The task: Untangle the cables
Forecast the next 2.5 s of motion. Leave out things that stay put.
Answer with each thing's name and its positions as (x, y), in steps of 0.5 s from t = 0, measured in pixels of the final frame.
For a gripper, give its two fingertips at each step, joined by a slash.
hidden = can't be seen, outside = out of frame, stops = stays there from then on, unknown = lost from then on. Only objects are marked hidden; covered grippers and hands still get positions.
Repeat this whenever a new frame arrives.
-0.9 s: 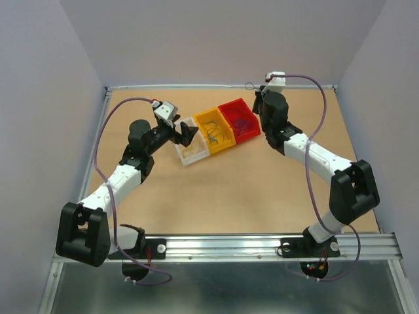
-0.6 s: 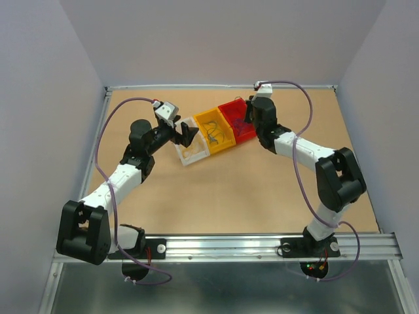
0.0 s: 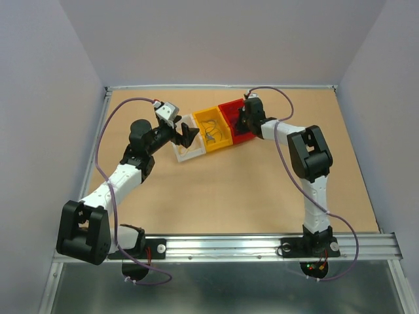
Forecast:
robot's left gripper: (182, 117)/(199, 129) (182, 117)/(199, 129) (173, 116)/(193, 126) (163, 114)/(184, 123) (147, 130)/(171, 138) (140, 147)/(165, 156)
robot's right gripper: (237, 126)/(237, 126) (232, 119)/(239, 119) (233, 125)/(254, 123) (263, 146)/(281, 146) stops

